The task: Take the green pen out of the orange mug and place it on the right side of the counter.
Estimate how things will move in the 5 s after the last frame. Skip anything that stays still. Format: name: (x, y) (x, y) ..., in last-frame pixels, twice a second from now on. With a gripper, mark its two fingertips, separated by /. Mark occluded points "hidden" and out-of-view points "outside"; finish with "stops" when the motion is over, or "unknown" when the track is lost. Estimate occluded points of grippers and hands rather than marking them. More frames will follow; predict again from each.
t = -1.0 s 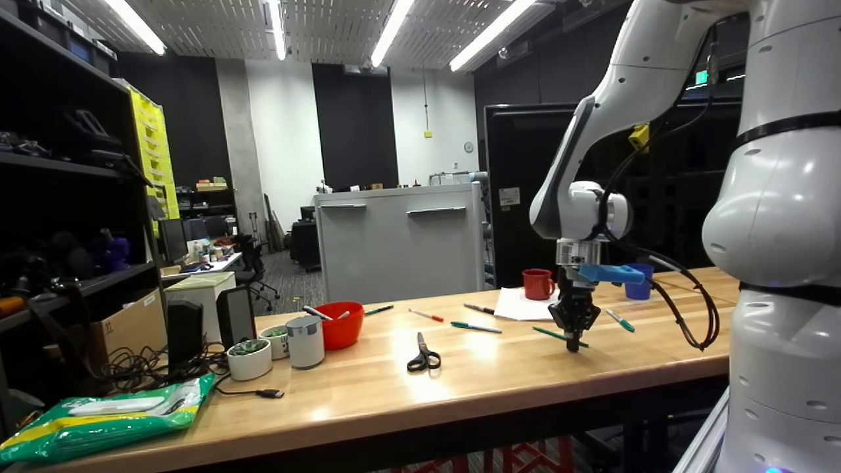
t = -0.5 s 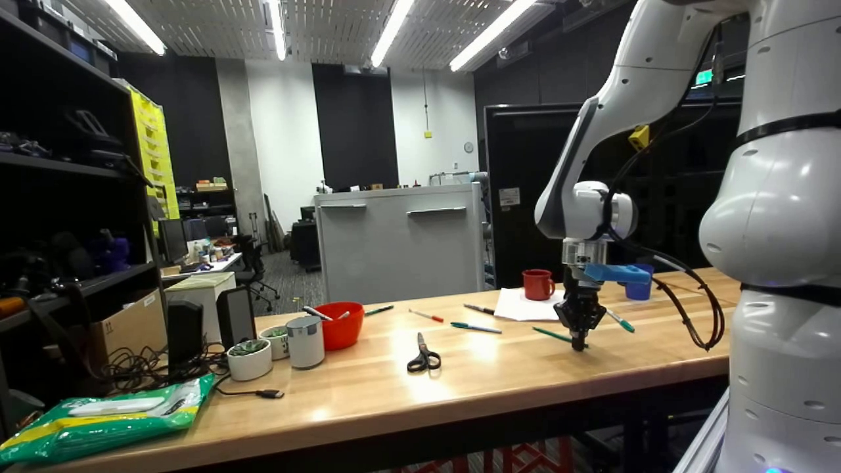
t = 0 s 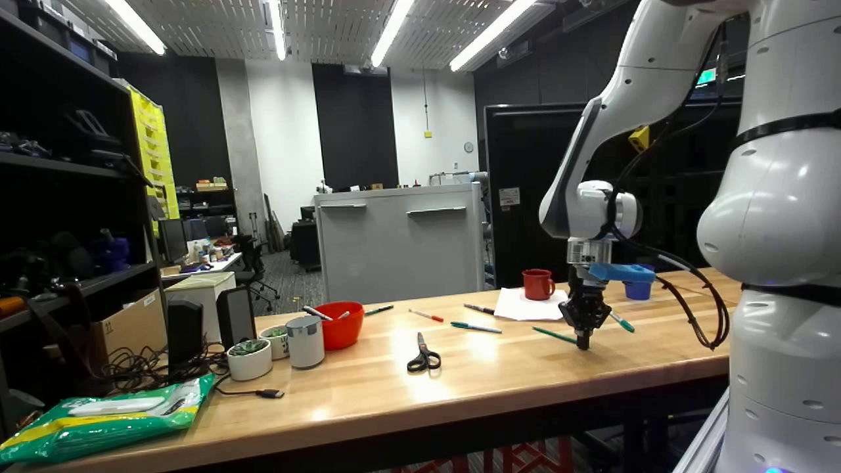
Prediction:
green pen: (560, 336) (564, 335) (570, 332) (581, 327) (591, 323) (597, 320) stops
gripper: (583, 349)/(583, 349) (589, 348)/(589, 348) (596, 347)/(596, 347) (602, 345)/(601, 345) (614, 328)/(614, 328) (614, 311)/(614, 311) (612, 296)/(611, 296) (610, 271)/(599, 277) (590, 251)/(563, 262) (548, 247)/(516, 249) (540, 240)/(508, 241)

